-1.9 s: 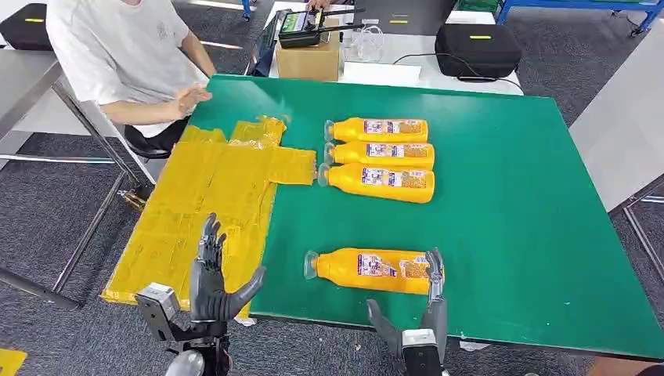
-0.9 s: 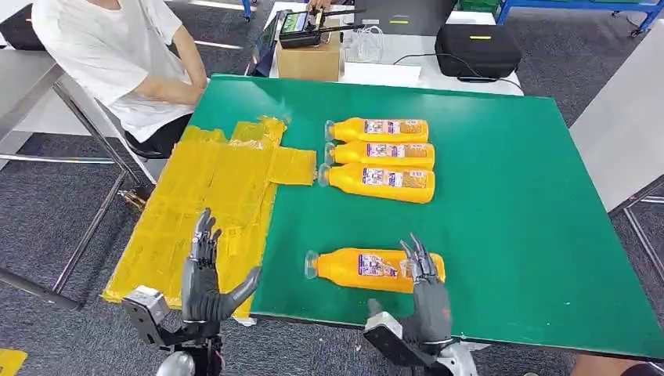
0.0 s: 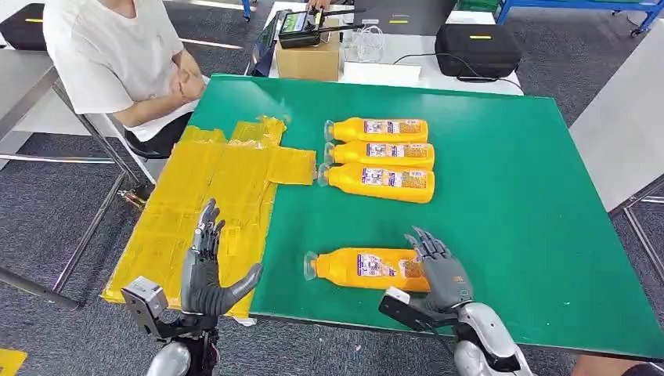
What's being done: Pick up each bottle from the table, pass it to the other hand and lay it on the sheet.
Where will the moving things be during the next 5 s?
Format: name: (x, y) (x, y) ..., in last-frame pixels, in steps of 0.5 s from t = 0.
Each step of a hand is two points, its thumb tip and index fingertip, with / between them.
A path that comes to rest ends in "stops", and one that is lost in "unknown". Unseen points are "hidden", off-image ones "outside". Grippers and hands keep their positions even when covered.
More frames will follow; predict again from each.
orange detergent bottle: (377, 270) (373, 261) (368, 252) (363, 244) (361, 235) (366, 209) (270, 219) (226, 241) (206, 247) (198, 228) (229, 224)
left robot hand: (259, 264)/(213, 199) (261, 262)/(215, 199) (263, 261)/(217, 198) (264, 260)/(218, 198) (262, 264)/(217, 204) (278, 279)/(240, 212) (298, 303)/(268, 230) (292, 291)/(272, 210) (276, 284)/(266, 200) (254, 263)/(235, 200) (258, 259)/(228, 209)
right robot hand: (392, 292)/(406, 235) (390, 282)/(398, 233) (388, 272)/(389, 230) (385, 268)/(383, 229) (382, 278)/(388, 228) (371, 262)/(397, 211) (302, 268)/(314, 206) (278, 289)/(275, 219) (262, 301)/(257, 227) (273, 342)/(275, 263) (298, 368)/(297, 285)
human hand (person's right) on the left: (189, 75)/(201, 83) (193, 81)/(202, 89) (198, 87)/(203, 96) (201, 91)/(204, 101) (200, 92)/(202, 101) (198, 95)/(200, 105) (197, 98)/(198, 109) (195, 100)/(196, 111) (194, 103)/(194, 114) (166, 82)/(173, 78) (220, 89)/(235, 86)
human hand (person's left) on the right: (184, 73)/(178, 88) outside outside outside outside outside outside outside outside (188, 107)/(185, 124) (183, 119)/(177, 135)

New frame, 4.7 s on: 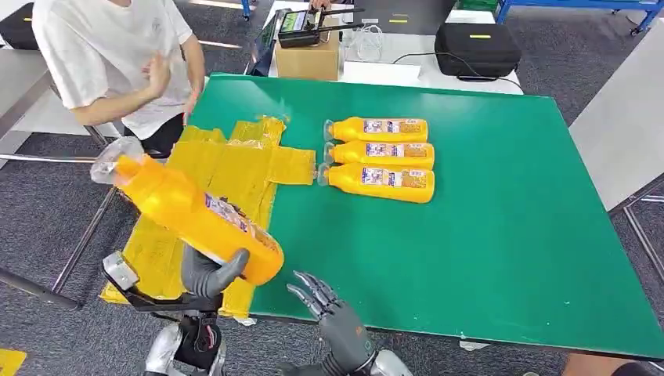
orange detergent bottle: (195, 216) (252, 230) (258, 224) (246, 219) (245, 221) (256, 225) (251, 219) (225, 182) (210, 152) stops
orange detergent bottle: (379, 182) (379, 182) (382, 201) (387, 237) (390, 257) (390, 257) (390, 257) (391, 252) (393, 246) (395, 243) (397, 242)
left robot hand: (246, 251)/(219, 198) (266, 263)/(234, 216) (258, 248)/(236, 210) (242, 239)/(232, 198) (233, 248)/(239, 191) (238, 251)/(234, 189) (183, 221)/(163, 168) (153, 217)/(125, 163) (146, 222)/(117, 166) (147, 226)/(118, 169) (149, 233)/(122, 173)
right robot hand: (285, 369)/(288, 287) (307, 368)/(303, 284) (313, 365)/(304, 284) (315, 363)/(304, 282) (316, 358)/(306, 277) (321, 348)/(317, 273) (348, 313)/(364, 249) (375, 283)/(402, 221) (388, 267)/(410, 212) (392, 262)/(405, 216) (396, 261)/(403, 218)
human hand (person's right) on the left: (147, 68)/(160, 53) (268, 103)/(285, 108) (336, 164)/(356, 172) (373, 221)/(394, 231) (347, 211)/(366, 220) (239, 114)/(250, 126) (218, 183)/(223, 198) (190, 169)/(193, 188) (172, 121)/(170, 141) (173, 112)/(168, 130) (180, 120)/(175, 134)
human hand (person's left) on the right: (188, 107)/(185, 124) (179, 127)/(172, 143) (178, 133)/(170, 148) (179, 135)/(170, 148) (178, 134)/(170, 147) (173, 128)/(168, 143) (172, 110)/(170, 125) (171, 92)/(173, 106) (180, 93)/(187, 102) (189, 98)/(196, 105) (192, 98)/(197, 106)

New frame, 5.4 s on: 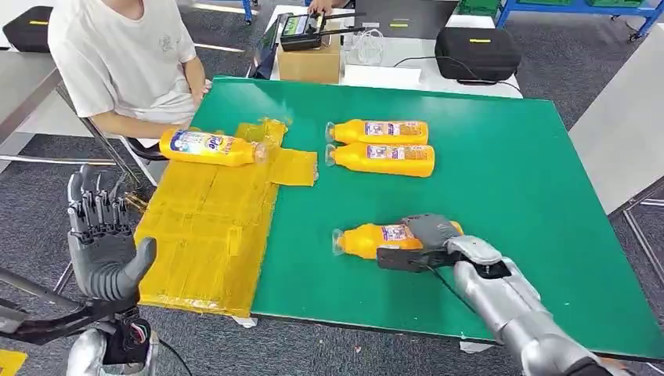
orange detergent bottle: (398, 241) (387, 226) (376, 214) (360, 218) (305, 234) (260, 246) (254, 247) (239, 245) (232, 242) (227, 226) (209, 221)
left robot hand: (151, 239)/(125, 176) (208, 246)/(172, 178) (260, 259)/(219, 184) (285, 284)/(258, 198) (285, 280)/(259, 193) (285, 277)/(260, 189) (285, 274)/(266, 196) (277, 265)/(266, 208) (267, 261)/(247, 213) (250, 247)/(224, 203) (228, 241)/(205, 199)
right robot hand: (399, 260)/(400, 220) (384, 252)/(397, 204) (370, 246)/(394, 192) (355, 251)/(380, 195) (309, 273)/(319, 207) (271, 290)/(269, 217) (267, 289)/(264, 220) (259, 290)/(252, 218) (246, 295)/(246, 214) (254, 306)/(255, 230) (264, 308)/(263, 238)
human hand (person's right) on the left: (187, 127)/(182, 137) (187, 124)/(182, 135) (188, 122)/(182, 134) (188, 121)/(182, 133) (192, 116)/(186, 128) (192, 107)/(188, 118) (183, 80)/(186, 89) (178, 59)/(186, 65) (201, 58)/(210, 63) (293, 104)/(305, 107) (354, 149)/(369, 153)
human hand (person's left) on the right: (194, 98)/(198, 107) (192, 96)/(197, 106) (191, 96)/(196, 106) (190, 95)/(195, 106) (183, 91)/(187, 104) (175, 92)/(178, 107) (162, 111)/(166, 127) (154, 126)/(157, 142) (156, 128)/(159, 143) stops

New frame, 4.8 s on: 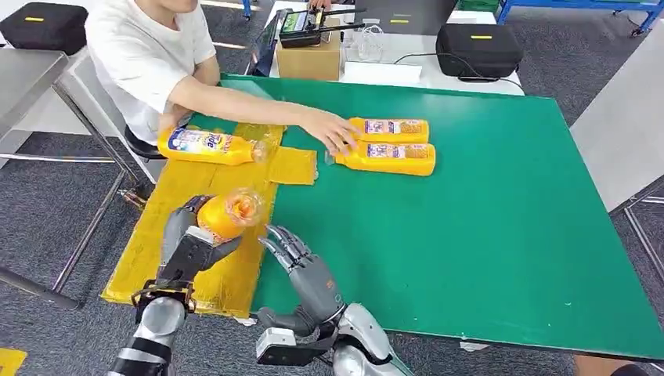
orange detergent bottle: (223, 217) (188, 227) (228, 235) (265, 239) (264, 238) (266, 240) (269, 242) (255, 225) (230, 195) (210, 171) (210, 171)
orange detergent bottle: (382, 157) (386, 186) (378, 260) (382, 265) (381, 265) (382, 261) (383, 257) (383, 256) (381, 258) stops
left robot hand: (240, 239)/(210, 197) (211, 245)/(199, 203) (244, 254)/(239, 210) (270, 262)/(288, 216) (267, 264)/(290, 208) (263, 260)/(275, 195) (260, 257)/(259, 183) (232, 247)/(221, 178) (189, 233)/(167, 178) (157, 223)/(126, 178) (171, 224)/(139, 179)
right robot hand: (258, 313)/(260, 239) (272, 302)/(268, 236) (268, 305)/(260, 236) (269, 299)/(256, 230) (267, 299)/(255, 230) (268, 299)/(255, 230) (270, 298)/(254, 231) (295, 294)/(293, 229) (334, 286)/(358, 224) (371, 281)/(410, 222) (387, 281)/(406, 225)
human hand (person's right) on the left: (348, 131)/(362, 133) (364, 176)/(380, 184) (353, 241)/(366, 259) (334, 120)/(348, 127) (155, 87)/(162, 93) (166, 115)/(174, 128) (177, 144)/(186, 162) (178, 154)/(186, 173) (173, 152)/(179, 168) (162, 150)/(170, 163) (145, 148)/(156, 158)

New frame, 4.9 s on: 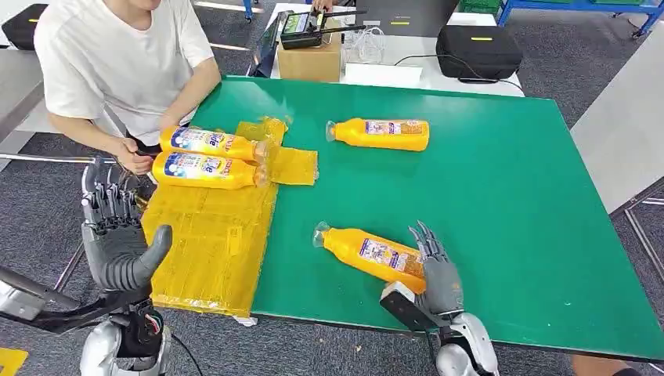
orange detergent bottle: (379, 258) (368, 244) (363, 236) (359, 231) (354, 223) (359, 200) (339, 201) (303, 217) (268, 233) (263, 241) (261, 247)
left robot hand: (167, 225)/(136, 182) (186, 219)/(151, 169) (188, 219)/(151, 170) (191, 220)/(152, 172) (206, 229)/(171, 178) (273, 273)/(245, 203) (292, 287)/(268, 207) (279, 281)/(256, 197) (267, 276)/(244, 187) (264, 276)/(240, 189) (279, 282)/(262, 196)
right robot hand: (390, 286)/(410, 227) (373, 264)/(390, 214) (371, 260)/(379, 215) (368, 254)/(372, 218) (366, 251)/(373, 213) (354, 241)/(382, 197) (333, 248)/(364, 197) (306, 264)/(328, 209) (280, 281)/(293, 221) (278, 287)/(288, 227) (279, 295)/(286, 231)
human hand (person's right) on the left: (140, 150)/(155, 159) (165, 143)/(164, 155) stops

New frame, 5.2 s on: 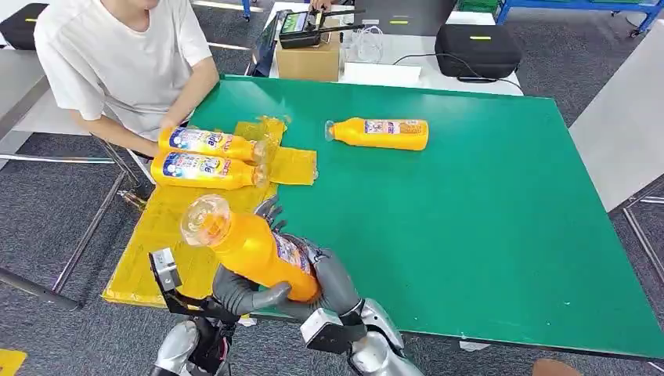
orange detergent bottle: (255, 251) (246, 241) (237, 231) (224, 224) (222, 224) (239, 230) (256, 237) (260, 240) (250, 233) (209, 208) (209, 208)
orange detergent bottle: (379, 133) (379, 133) (379, 133) (379, 133) (379, 133) (379, 134) (379, 135) (379, 135) (379, 133) (379, 138) (381, 163)
left robot hand: (288, 285)/(276, 197) (277, 270)/(253, 203) (265, 256)/(229, 209) (242, 251)/(211, 207) (230, 252)/(215, 204) (247, 255)/(248, 206) (265, 258)/(281, 209) (255, 254)/(255, 193) (207, 210)/(175, 166) (162, 215)/(134, 169) (161, 223)/(132, 179)
right robot hand: (276, 301)/(280, 234) (277, 311)/(282, 238) (278, 320)/(284, 243) (300, 324)/(305, 250) (322, 320)/(322, 253) (322, 313)/(319, 248) (322, 306)/(316, 243) (321, 310)/(318, 247) (326, 315)/(330, 248) (348, 305)/(364, 242) (405, 285)/(421, 227)
human hand (person's right) on the left: (164, 145)/(163, 156) (164, 145)/(163, 156) (164, 145)/(163, 156) (163, 115)/(168, 119) (196, 90)/(206, 88) (277, 102)/(290, 99) (359, 113)/(375, 110) (333, 141)/(346, 151) (272, 203)/(281, 230) (249, 180)/(251, 210) (369, 149)/(364, 167)

